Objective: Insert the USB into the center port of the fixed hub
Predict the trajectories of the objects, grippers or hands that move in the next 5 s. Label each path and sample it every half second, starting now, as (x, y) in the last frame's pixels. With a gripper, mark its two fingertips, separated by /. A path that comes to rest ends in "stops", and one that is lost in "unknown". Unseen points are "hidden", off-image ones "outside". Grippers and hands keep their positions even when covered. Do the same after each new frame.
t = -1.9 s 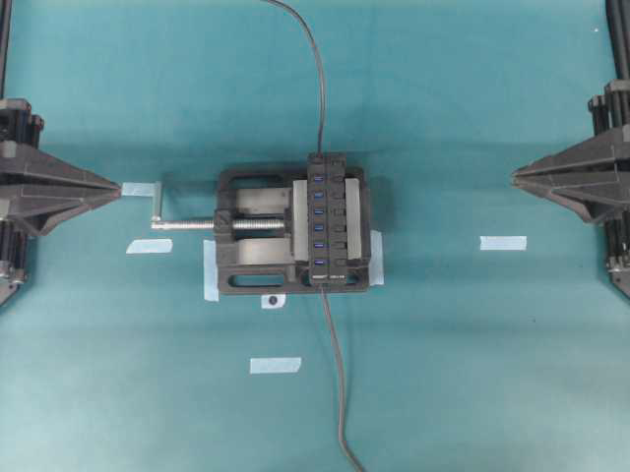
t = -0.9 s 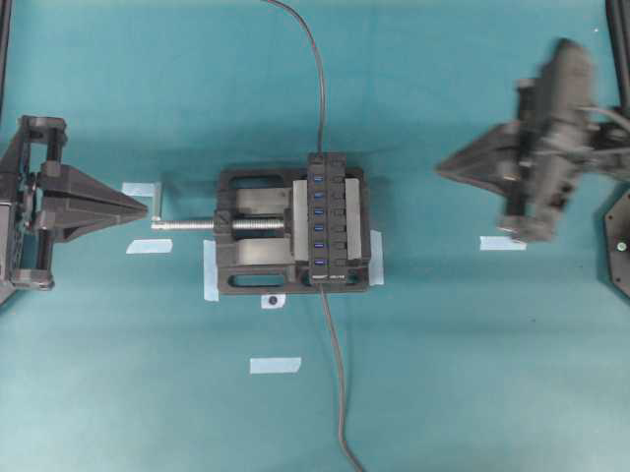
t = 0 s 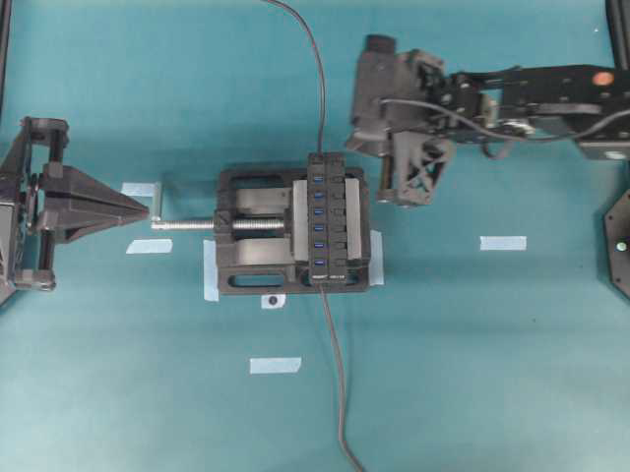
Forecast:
robot's left gripper: (155, 210)/(155, 213) (154, 210)/(154, 212) (153, 210)/(153, 213) (153, 210)/(153, 213) (153, 211)/(153, 213) (152, 211)/(152, 213) (139, 208)/(139, 211) (137, 211)/(137, 214) stops
robot's right gripper: (347, 146)/(347, 146) (337, 152)/(337, 145) (326, 185)/(330, 135) (306, 183)/(310, 135) (311, 178)/(313, 145) (312, 166)/(313, 155) (308, 162)/(309, 155) (315, 158)/(315, 151) (312, 167)/(312, 160) (309, 181)/(310, 173) (314, 194)/(314, 187)

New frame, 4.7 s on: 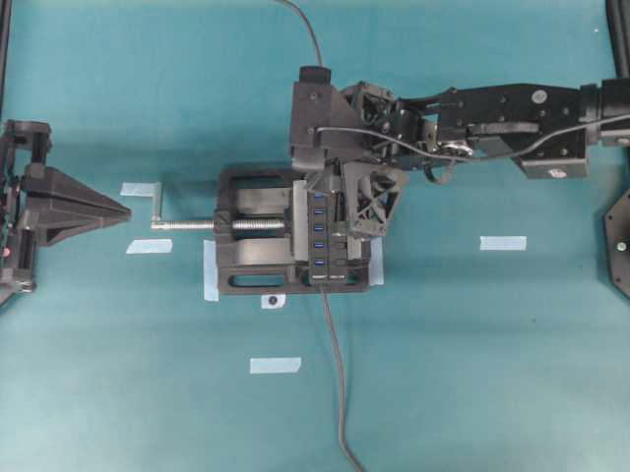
robot's right gripper: (308, 186)/(308, 179) (315, 196)/(316, 189) (315, 208)/(315, 201) (315, 210)/(315, 204) (315, 210)/(315, 203) (312, 210)/(312, 204) (313, 212)/(314, 205) (317, 214)/(317, 207) stops

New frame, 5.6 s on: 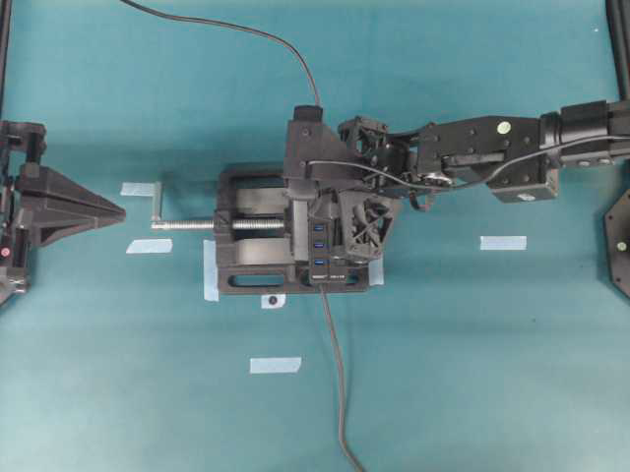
robot's right gripper: (319, 216)/(319, 209) (315, 233)/(319, 196) (314, 234)/(318, 194) (313, 231)/(317, 190) (313, 228)/(318, 186) (322, 228)/(326, 185) (326, 228)/(330, 185) stops

